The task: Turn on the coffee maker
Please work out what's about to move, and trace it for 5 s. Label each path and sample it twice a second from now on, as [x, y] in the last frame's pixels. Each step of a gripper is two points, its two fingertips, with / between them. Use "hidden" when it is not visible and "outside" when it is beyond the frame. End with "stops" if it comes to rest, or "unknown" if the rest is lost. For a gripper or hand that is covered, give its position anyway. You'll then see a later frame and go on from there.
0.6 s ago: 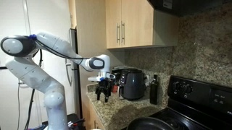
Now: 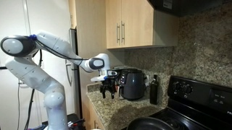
gripper: [113, 98]/[105, 98] [117, 96]/[109, 95] [114, 94]/[107, 92] [115, 92]/[110, 88] [121, 86]/[117, 81] [121, 86]/[118, 81] [124, 87]/[121, 81] [123, 92]/[121, 86] [124, 88]/[122, 83] stops

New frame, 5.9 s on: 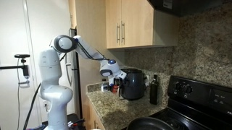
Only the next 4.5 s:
gripper: [124, 88]/[122, 82] [123, 88]/[122, 82] [123, 89]/[122, 83] [123, 89]/[121, 83] [123, 89]/[122, 83] [123, 89]/[122, 83] [125, 87]/[123, 81] [123, 90]/[122, 84] [121, 92]/[120, 87] [120, 91]/[119, 86]

